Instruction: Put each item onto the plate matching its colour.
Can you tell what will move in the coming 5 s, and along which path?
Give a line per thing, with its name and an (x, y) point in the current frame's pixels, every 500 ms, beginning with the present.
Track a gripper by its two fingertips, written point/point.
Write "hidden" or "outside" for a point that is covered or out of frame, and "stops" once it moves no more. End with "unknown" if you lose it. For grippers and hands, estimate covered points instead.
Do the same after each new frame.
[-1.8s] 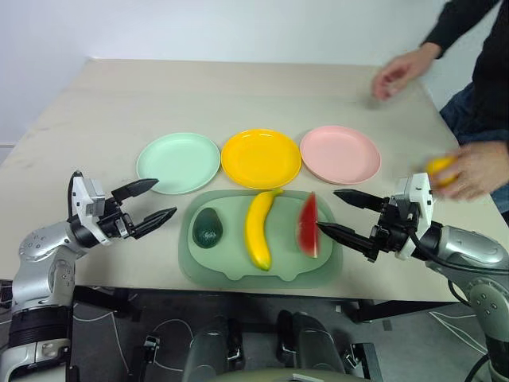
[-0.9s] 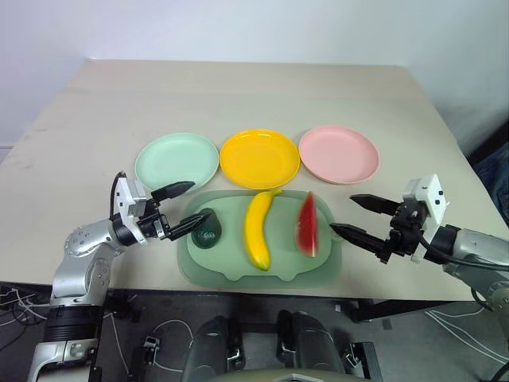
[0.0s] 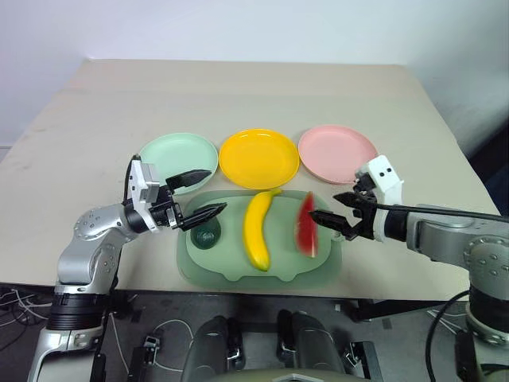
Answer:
red watermelon slice: (308, 225) (309, 228) (309, 227) (308, 229) (320, 170) (333, 154) (334, 153) (332, 151) (330, 151) (332, 152) (334, 152)
yellow banana: (257, 228) (257, 228) (257, 228) (257, 228) (257, 228) (251, 229) (250, 229) (250, 229) (251, 226) (254, 220) (257, 213)
left gripper: (212, 172)/(227, 205) (215, 176)/(229, 206) (213, 176)/(227, 208) (211, 179)/(224, 210) (207, 177)/(222, 208) (204, 177)/(221, 208) (200, 178)/(216, 209) (195, 178)/(210, 210) (191, 177)/(206, 209) stops
right gripper: (333, 197)/(309, 213) (318, 215)/(293, 228) (313, 217)/(292, 232) (309, 220)/(292, 233) (322, 161)/(305, 173) (330, 146)/(312, 158) (308, 164)/(289, 176) (280, 186)/(258, 199) (261, 202)/(238, 217) (262, 204)/(242, 219) (263, 206)/(246, 220)

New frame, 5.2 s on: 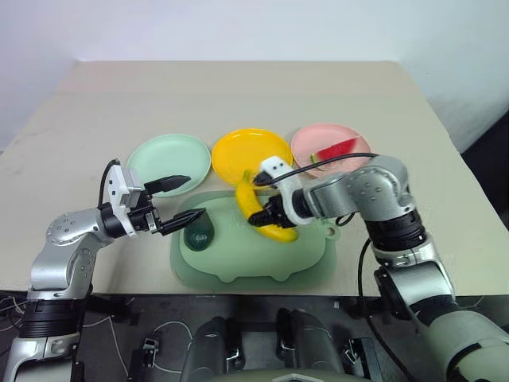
yellow banana: (258, 211) (256, 172) (249, 154) (244, 160) (244, 160) (244, 160) (248, 160) (252, 160) stops
dark green avocado: (198, 231) (198, 231) (198, 231) (198, 231) (198, 231) (198, 231) (201, 230) (204, 228) (215, 222) (228, 232) (269, 237)
left gripper: (191, 178)/(206, 209) (188, 181)/(204, 211) (185, 185)/(201, 216) (183, 180)/(202, 210) (181, 180)/(200, 208) (167, 182)/(189, 208) (176, 193)/(198, 214) (188, 205)/(212, 224) (212, 204)/(232, 218) (206, 226)/(209, 228) (219, 221)/(227, 235)
right gripper: (263, 207)/(247, 220) (260, 169)/(245, 182) (252, 150)/(237, 162) (251, 137)/(228, 152) (288, 127)/(264, 146) (284, 180)/(268, 216) (280, 180)/(264, 215) (277, 177)/(260, 212) (284, 174)/(266, 205) (288, 175)/(269, 205) (299, 173)/(279, 201)

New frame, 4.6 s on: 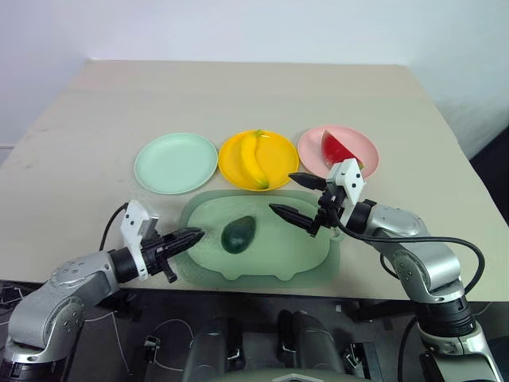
dark green avocado: (239, 235) (276, 237) (314, 239) (326, 237) (324, 240) (323, 241) (322, 241) (315, 219) (297, 169) (220, 145) (186, 149)
left gripper: (201, 229)/(204, 233) (224, 219)/(232, 235) (247, 209)/(260, 237) (278, 201)/(288, 234) (306, 204)/(312, 239) (322, 213)/(325, 248) (332, 222)/(331, 256) (328, 206)/(330, 236) (302, 156)/(313, 181) (213, 135)/(238, 145) (177, 140)/(206, 144)
right gripper: (288, 175)/(269, 205) (301, 173)/(281, 201) (315, 171)/(293, 197) (334, 177)/(311, 202) (349, 189)/(325, 213) (354, 198)/(330, 223) (357, 206)/(334, 233) (356, 206)/(332, 234) (347, 199)/(324, 230) (309, 192)/(293, 226) (302, 188)/(286, 221)

